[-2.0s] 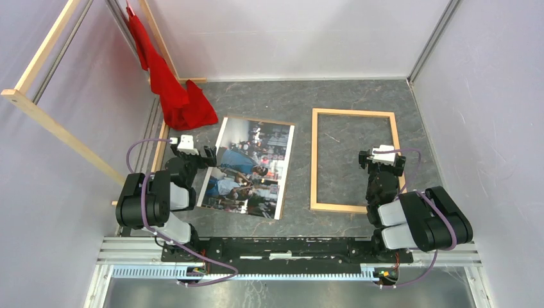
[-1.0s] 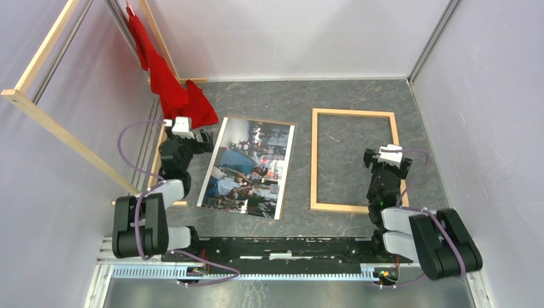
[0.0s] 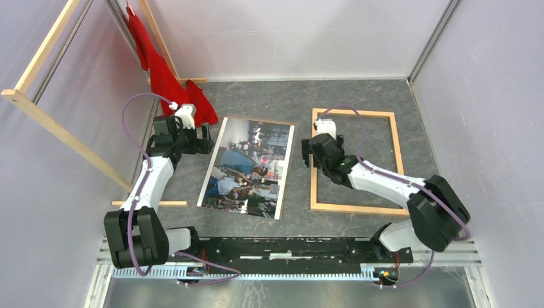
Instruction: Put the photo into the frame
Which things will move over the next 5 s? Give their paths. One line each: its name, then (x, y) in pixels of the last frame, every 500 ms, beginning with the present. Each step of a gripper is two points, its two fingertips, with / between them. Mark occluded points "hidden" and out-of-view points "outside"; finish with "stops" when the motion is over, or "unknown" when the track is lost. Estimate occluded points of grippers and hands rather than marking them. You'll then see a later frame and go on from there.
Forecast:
wooden picture frame: (356, 160) (356, 160) (354, 159) (342, 156) (323, 148) (303, 141) (294, 134) (304, 129) (316, 125) (330, 123) (343, 122)
robot's left gripper: (192, 142)/(213, 143) (191, 146)/(212, 148) (193, 148)/(213, 151) (194, 146)/(214, 150) (198, 147)/(217, 152) (208, 145)/(227, 152) (217, 137)/(235, 147) (216, 133)/(234, 143) (222, 127)/(240, 137) stops
robot's right gripper: (308, 156)/(331, 153) (304, 166)/(325, 163) (306, 168)/(319, 166) (308, 169)/(310, 169) (279, 138)/(282, 139) (266, 129)/(268, 131) (278, 120)/(280, 122) (299, 110)/(303, 117) (326, 101)/(331, 111) (340, 95)/(344, 107) (355, 100)/(365, 106)

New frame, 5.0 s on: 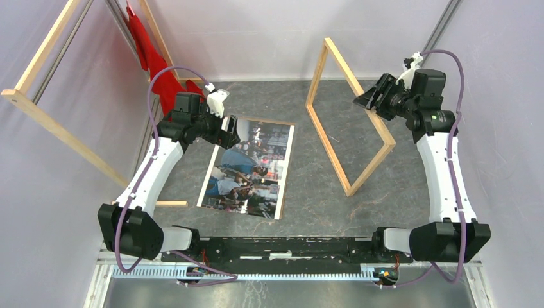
wooden picture frame: (344, 122) (348, 125) (335, 135) (326, 145) (327, 153) (326, 155) (326, 155) (329, 155) (336, 154) (345, 150) (346, 149)
robot's left gripper: (220, 130)/(239, 140) (221, 130)/(239, 140) (221, 130)/(239, 140) (221, 130)/(239, 140) (219, 129)/(238, 140) (217, 129)/(236, 140) (212, 132)/(231, 142) (203, 138)/(224, 147) (187, 139)/(208, 149) (173, 146)/(194, 155) (170, 149)/(191, 158)
robot's right gripper: (357, 100)/(367, 106) (369, 107)/(378, 110) (369, 133)/(376, 135) (365, 152)/(371, 153) (367, 166)/(373, 166) (360, 166)/(379, 166) (285, 145)/(305, 141) (277, 157)/(291, 153) (291, 164)/(298, 161) (307, 165)/(310, 164) (306, 161)/(309, 161)

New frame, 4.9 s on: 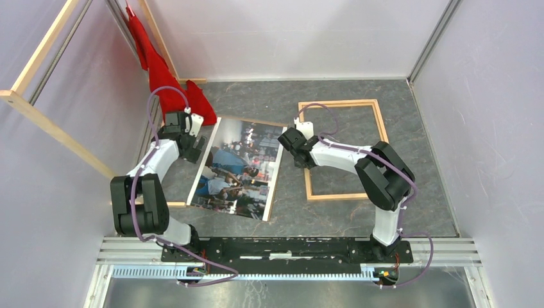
robot's left gripper: (170, 149)/(191, 158) (170, 151)/(190, 159) (165, 151)/(186, 159) (174, 156)/(194, 164) (181, 147)/(201, 154) (182, 138)/(202, 146) (183, 144)/(202, 151) (193, 146)/(211, 154) (197, 144)/(215, 153) stops
robot's right gripper: (306, 162)/(309, 162) (298, 151)/(310, 152) (270, 171)/(288, 168) (261, 183)/(279, 184) (262, 170)/(278, 175) (272, 163)/(289, 167) (269, 153)/(286, 158) (269, 152)/(285, 156) (267, 149)/(283, 153) (264, 148)/(281, 151) (258, 147)/(275, 146)

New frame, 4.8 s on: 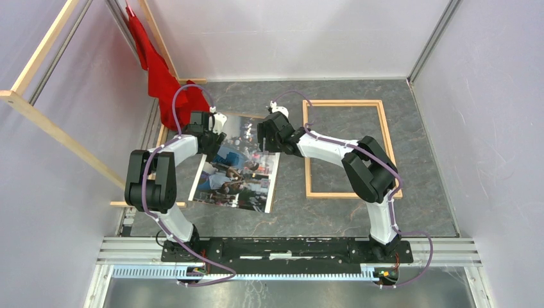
wooden picture frame: (349, 148) (349, 148) (349, 148) (349, 148) (349, 148) (349, 148) (349, 148) (349, 148) (349, 148) (338, 153) (330, 156)
clear plastic sheet: (239, 162) (239, 162) (238, 161) (238, 160) (238, 158) (249, 140) (346, 117) (395, 108) (399, 117) (390, 120) (368, 118)
robot's left gripper: (200, 145)/(214, 152) (201, 147)/(214, 154) (200, 147)/(213, 154) (201, 147)/(213, 153) (199, 145)/(214, 153) (188, 120)/(208, 131) (219, 133)/(236, 147) (284, 144)/(299, 158) (301, 151)/(313, 161) (293, 154)/(302, 162) (281, 161)/(290, 170)
robot's right gripper: (259, 147)/(276, 147) (259, 146)/(275, 145) (256, 149)/(268, 153) (245, 144)/(254, 149) (250, 151)/(251, 151) (264, 128)/(264, 128) (349, 100)/(349, 100) (392, 101)/(392, 101) (394, 110)/(394, 110) (382, 115)/(382, 115) (366, 114)/(366, 114)

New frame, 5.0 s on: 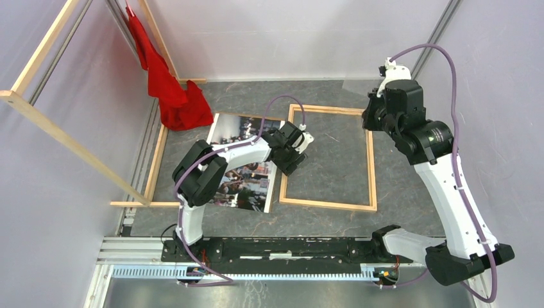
clear plastic sheet: (366, 117) (345, 130) (324, 142) (325, 147) (326, 153) stops
robot's left gripper: (280, 160)/(291, 172) (260, 117)/(278, 130) (229, 122)/(249, 132) (226, 137)/(244, 148) (245, 151)/(261, 165) (247, 152)/(262, 166) (249, 152)/(264, 168) stops
robot's right gripper: (365, 113)/(365, 113) (346, 106)/(346, 106) (328, 132)/(328, 132) (343, 153)/(343, 153) (344, 163)/(348, 166) (341, 169)/(350, 175) (340, 173)/(349, 180) (338, 180)/(346, 187) (333, 176)/(339, 183) (332, 170)/(334, 177) (324, 172)/(326, 176)

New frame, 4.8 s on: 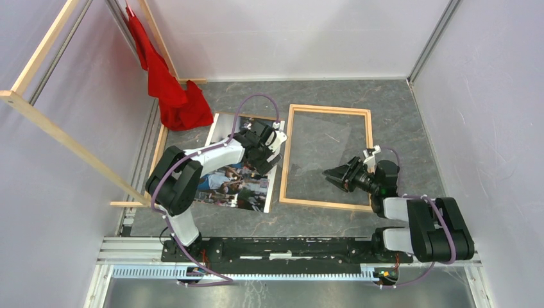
robot's left gripper: (251, 154)/(265, 170) (252, 155)/(265, 171) (248, 135)/(263, 150) (245, 132)/(261, 148) (246, 136)/(261, 152) (245, 139)/(260, 155) (246, 139)/(260, 155) (248, 140)/(262, 157) (249, 144)/(263, 160) (251, 145)/(264, 161) (258, 147)/(271, 164)
robot's right gripper: (324, 172)/(326, 177) (323, 173)/(323, 174) (336, 145)/(336, 145) (348, 155)/(348, 155) (352, 153)/(352, 153) (356, 153)/(356, 153) (354, 153)/(354, 153) (350, 147)/(350, 147) (347, 143)/(347, 143) (347, 145)/(347, 145) (350, 147)/(350, 147)

